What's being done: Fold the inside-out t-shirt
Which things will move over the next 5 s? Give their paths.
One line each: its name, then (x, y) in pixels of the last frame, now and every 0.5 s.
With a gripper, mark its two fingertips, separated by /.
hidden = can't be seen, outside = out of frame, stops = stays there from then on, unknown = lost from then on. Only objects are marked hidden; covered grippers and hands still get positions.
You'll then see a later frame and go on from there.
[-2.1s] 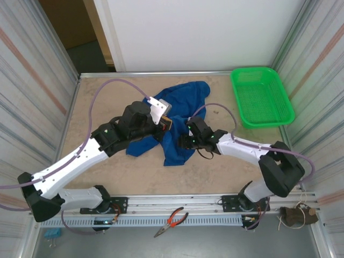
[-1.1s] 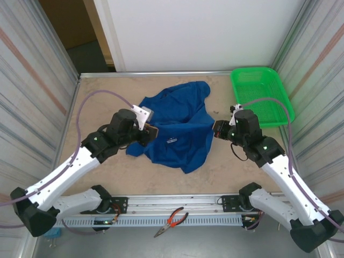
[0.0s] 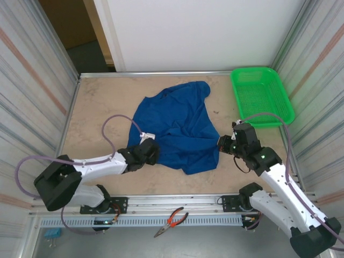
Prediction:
blue t-shirt: (175, 131) (175, 127) (169, 107) (173, 77) (173, 72) (170, 124) (170, 125) (170, 126) (170, 125) (169, 123) (172, 127)
robot's left gripper: (143, 150)/(155, 153) (149, 136)/(150, 136) (118, 83)/(118, 83) (119, 31)/(119, 31) (120, 97)/(121, 97) (115, 155)/(123, 151) (160, 149)/(170, 156) (186, 145)/(196, 154) (191, 127)/(191, 127) stops
robot's right gripper: (220, 141)/(220, 141) (225, 131)/(225, 131) (228, 84)/(228, 84) (234, 20)/(234, 20) (224, 88)/(224, 88) (215, 142)/(215, 142) (215, 132)/(215, 132) (215, 132)/(215, 132) (212, 141)/(212, 141) (181, 153)/(181, 153) (175, 142)/(175, 142)

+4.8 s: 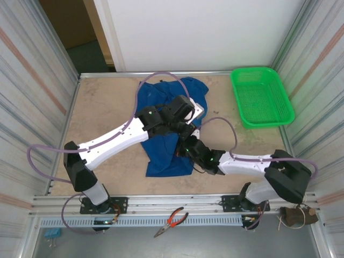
blue t-shirt: (170, 124) (173, 132) (175, 128) (173, 131) (170, 135) (178, 125) (183, 122) (182, 125) (184, 122) (181, 120) (178, 119)
robot's left gripper: (192, 128)/(192, 128) (194, 120)/(194, 120) (197, 123)/(198, 123) (200, 117)/(201, 117) (197, 116)/(197, 116) (198, 121)/(198, 121) (188, 124)/(188, 125) (195, 126)/(195, 126) (223, 122)/(223, 122) (216, 125)/(216, 125) (208, 104)/(208, 104)
robot's right gripper: (177, 143)/(177, 143) (167, 150)/(167, 150) (178, 124)/(178, 124) (164, 141)/(164, 141) (165, 144)/(165, 144) (174, 122)/(174, 122) (182, 125)/(182, 125) (172, 125)/(179, 126) (172, 118)/(183, 122) (171, 120)/(182, 122) (169, 121)/(181, 121)

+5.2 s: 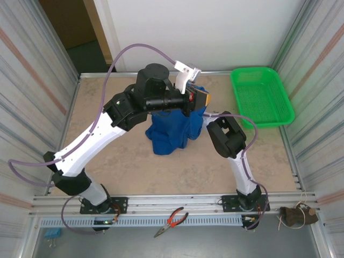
blue t-shirt: (177, 118) (175, 114) (177, 113) (173, 112) (170, 111) (187, 101) (188, 100) (178, 114) (178, 120) stops
robot's left gripper: (210, 98)/(210, 98) (215, 88)/(215, 88) (212, 87)/(212, 88) (150, 85)/(150, 85) (135, 99)/(135, 99) (131, 103)/(142, 97) (168, 93)/(184, 96) (145, 109)/(161, 109) (163, 107)/(180, 111) (151, 106)/(169, 109) (163, 106)/(181, 111)
robot's right gripper: (169, 122)/(181, 121) (168, 120)/(180, 119) (174, 121)/(174, 121) (173, 116)/(173, 116) (179, 99)/(179, 99) (189, 73)/(189, 73) (187, 68)/(187, 68) (182, 81)/(182, 81) (175, 89)/(175, 89) (178, 89)/(178, 89) (178, 90)/(178, 90)

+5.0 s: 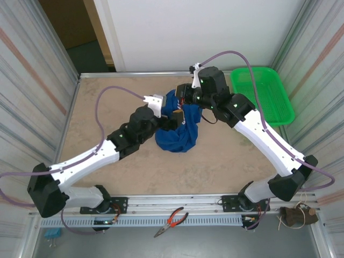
blue t-shirt: (178, 123) (174, 116) (169, 115) (175, 114) (167, 123) (169, 116) (179, 117) (191, 127) (188, 129) (184, 127) (172, 122)
robot's left gripper: (162, 106)/(181, 111) (169, 102)/(170, 102) (167, 102)/(168, 102) (164, 100)/(164, 100) (168, 100)/(168, 100) (170, 98)/(170, 98) (156, 98)/(160, 99) (169, 107)/(181, 113) (174, 107)/(184, 112) (178, 97)/(178, 97) (171, 93)/(171, 93)
robot's right gripper: (178, 89)/(178, 89) (186, 90)/(199, 93) (179, 105)/(187, 107) (201, 103)/(206, 107) (189, 96)/(200, 97) (177, 99)/(177, 99) (190, 93)/(190, 93) (188, 101)/(188, 101) (189, 103)/(190, 103) (199, 110)/(199, 110) (197, 111)/(207, 112)

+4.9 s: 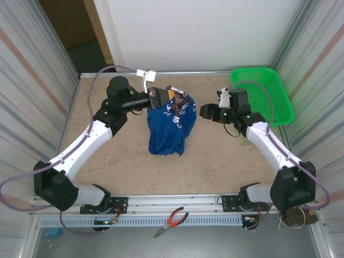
blue t-shirt: (171, 120) (176, 133) (182, 139) (182, 139) (183, 135) (187, 121) (194, 126) (189, 115) (182, 117) (177, 124) (180, 126)
robot's left gripper: (174, 93)/(174, 94) (178, 100)/(180, 101) (166, 112)/(177, 113) (164, 129)/(176, 130) (166, 132)/(166, 132) (143, 97)/(156, 99) (174, 104)/(187, 108) (183, 99)/(183, 99) (172, 63)/(172, 64) (186, 87)/(186, 87) (182, 85)/(184, 86)
robot's right gripper: (200, 111)/(207, 112) (196, 111)/(207, 112) (211, 116)/(223, 120) (188, 124)/(200, 124) (208, 107)/(208, 107) (215, 70)/(215, 70) (206, 77)/(206, 77) (211, 70)/(211, 70) (212, 88)/(217, 91) (182, 112)/(195, 108) (191, 106)/(192, 106)

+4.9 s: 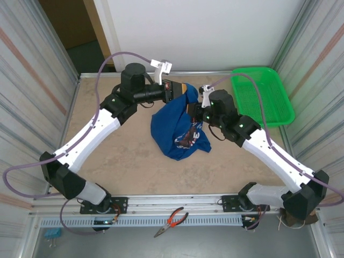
blue t-shirt: (178, 126) (184, 128) (185, 128) (185, 127) (182, 129) (179, 134) (181, 136) (182, 139) stops
robot's left gripper: (186, 87)/(186, 87) (173, 115)/(184, 119) (172, 115)/(186, 119) (179, 119)/(189, 122) (182, 107)/(182, 108) (184, 111)/(184, 111) (183, 109)/(183, 109) (171, 100)/(171, 100) (165, 105)/(171, 109) (175, 113)/(184, 119) (184, 111)/(184, 111)
robot's right gripper: (189, 106)/(189, 106) (199, 110)/(199, 110) (196, 112)/(196, 112) (198, 110)/(198, 110) (201, 108)/(202, 108) (199, 107)/(208, 110) (187, 116)/(192, 115) (195, 108)/(195, 108) (196, 104)/(196, 104) stops

